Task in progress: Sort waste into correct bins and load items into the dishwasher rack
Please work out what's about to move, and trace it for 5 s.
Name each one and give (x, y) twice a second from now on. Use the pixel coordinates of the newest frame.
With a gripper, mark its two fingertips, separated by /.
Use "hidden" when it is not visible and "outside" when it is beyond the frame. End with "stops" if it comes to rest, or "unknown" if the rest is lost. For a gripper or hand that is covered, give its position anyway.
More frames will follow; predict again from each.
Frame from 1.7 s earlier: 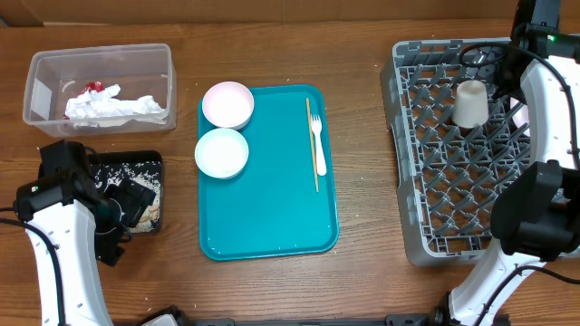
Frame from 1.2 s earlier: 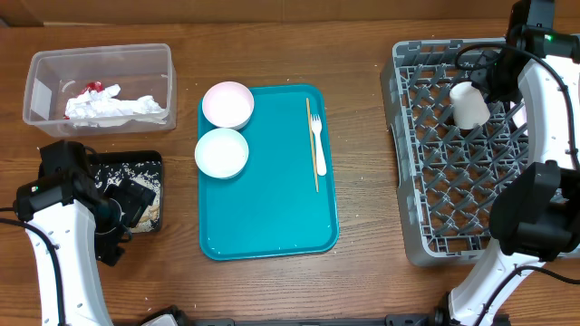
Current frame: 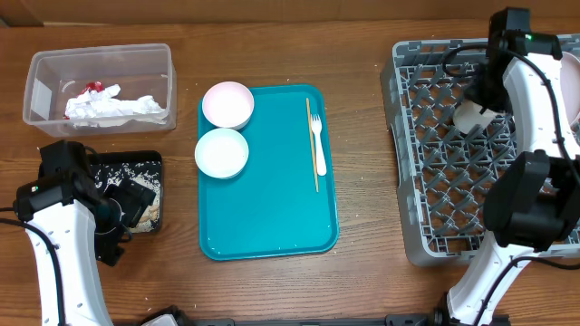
white bowl: (221, 153) (221, 153) (221, 153) (221, 153) (231, 162) (275, 166) (286, 167) (287, 168) (318, 150) (438, 127) (474, 122)
robot's right gripper: (490, 105)/(490, 105) (438, 72)/(441, 74) (253, 142)/(294, 135) (231, 168)/(264, 164) (247, 169)/(271, 167) (304, 156)/(330, 157) (245, 180)/(269, 172) (259, 185)/(272, 181) (286, 158)/(287, 158) (434, 107)/(434, 107) (485, 126)/(485, 126)

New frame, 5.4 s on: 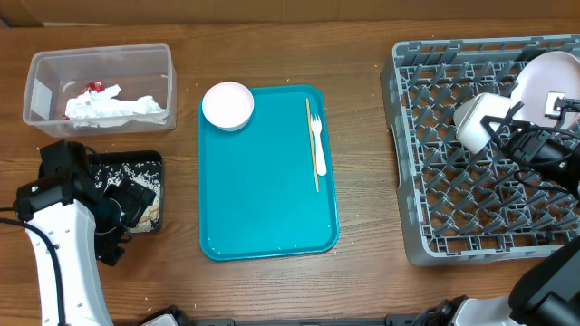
white cup: (477, 112) (477, 112) (480, 108) (484, 106) (485, 106) (485, 106) (488, 108) (491, 110) stops
white bowl: (482, 122) (481, 128) (486, 132) (485, 153) (485, 158) (486, 158) (493, 160) (501, 162) (507, 163) stops
grey dishwasher rack: (491, 150) (491, 150) (494, 147) (495, 147) (495, 148) (495, 148) (499, 148) (503, 149) stops
pink plate: (547, 94) (547, 94) (554, 98) (559, 105) (560, 106) (560, 106) (561, 104) (563, 101) stops
robot's right gripper: (482, 120)/(482, 120) (477, 126)/(477, 126) (487, 125)/(487, 129) (532, 140)/(537, 152) (401, 135)/(442, 154) (376, 165)/(418, 178) (402, 191)/(407, 192) (421, 203)/(426, 204) (400, 165)/(445, 181) (387, 113)/(429, 119) (394, 124)/(417, 125)

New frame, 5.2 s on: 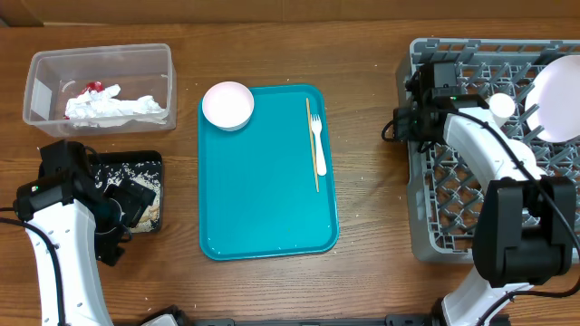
white cup: (492, 111) (476, 111) hidden hidden (469, 111) stops
white bowl: (507, 164) (493, 164) (488, 164) stops
wooden chopstick: (313, 145) (313, 145) (313, 145) (313, 145) (313, 145) (313, 145) (312, 144) (306, 146) (307, 140) (355, 103) (425, 84)
grey dishwasher rack: (505, 150) (492, 150) (487, 149) stops
pink plate: (561, 99) (547, 95) (541, 93) stops
robot's right gripper: (394, 129)/(416, 129) (383, 133)/(404, 131) (368, 113)/(404, 111) (308, 94)/(345, 96) (282, 127)/(318, 129) (286, 145)/(318, 146) (283, 148)/(315, 147) (295, 152)/(308, 152) (302, 161)/(302, 161) (372, 96)/(372, 96) (422, 97)/(430, 97)

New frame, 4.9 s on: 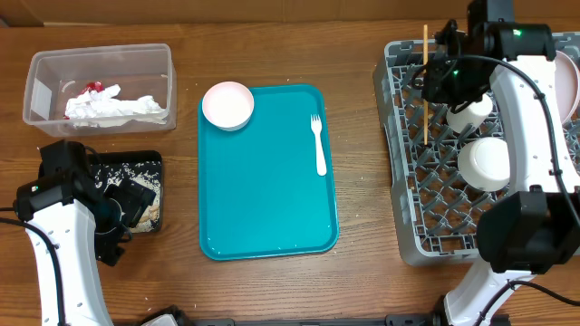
white plastic fork: (318, 144) (318, 144) (318, 144) (318, 144) (318, 144) (315, 145) (302, 150) (265, 158) (260, 160) stops
robot's right gripper: (423, 96)/(427, 96) (412, 98)/(428, 99) (326, 118)/(367, 117) (287, 141)/(328, 139) (286, 146)/(325, 144) (286, 148)/(325, 146) (292, 154)/(310, 152) (291, 161)/(291, 161) (273, 166)/(300, 163) (243, 170)/(278, 153) (248, 170)/(280, 154)

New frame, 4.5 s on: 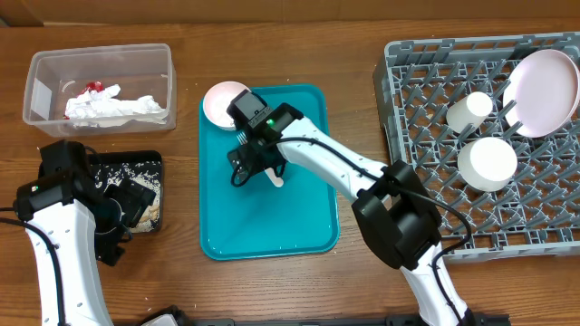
white plastic fork: (260, 160) (260, 160) (262, 161) (269, 167) (282, 171) (340, 132) (398, 127) stops
robot's right gripper: (243, 170)/(278, 153) (248, 170)/(280, 154) (262, 168)/(273, 163) (270, 176)/(274, 175) (282, 178)/(286, 178) (368, 114)/(373, 114) (412, 103)/(424, 103) (383, 112)/(406, 114) (264, 106)/(300, 108) (244, 120)/(276, 127) (248, 117)/(271, 123)

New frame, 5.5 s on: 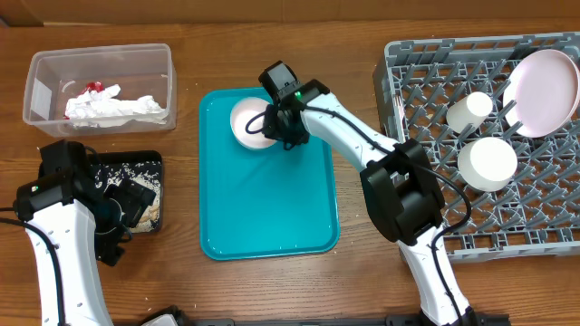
pink bowl: (256, 123) (266, 133) (266, 134) hidden (291, 147) (357, 134) (434, 120) (458, 129) (442, 132) (417, 134) (432, 153)
robot's right gripper: (275, 134)/(288, 137) (294, 123)/(308, 124) (228, 157)/(266, 142) (248, 153)/(262, 148) (259, 158)/(259, 158) (313, 137)/(313, 137) (421, 99)/(422, 100) (451, 134)/(451, 134) (451, 128)/(450, 128) (428, 132)/(428, 132) (452, 145)/(452, 146)

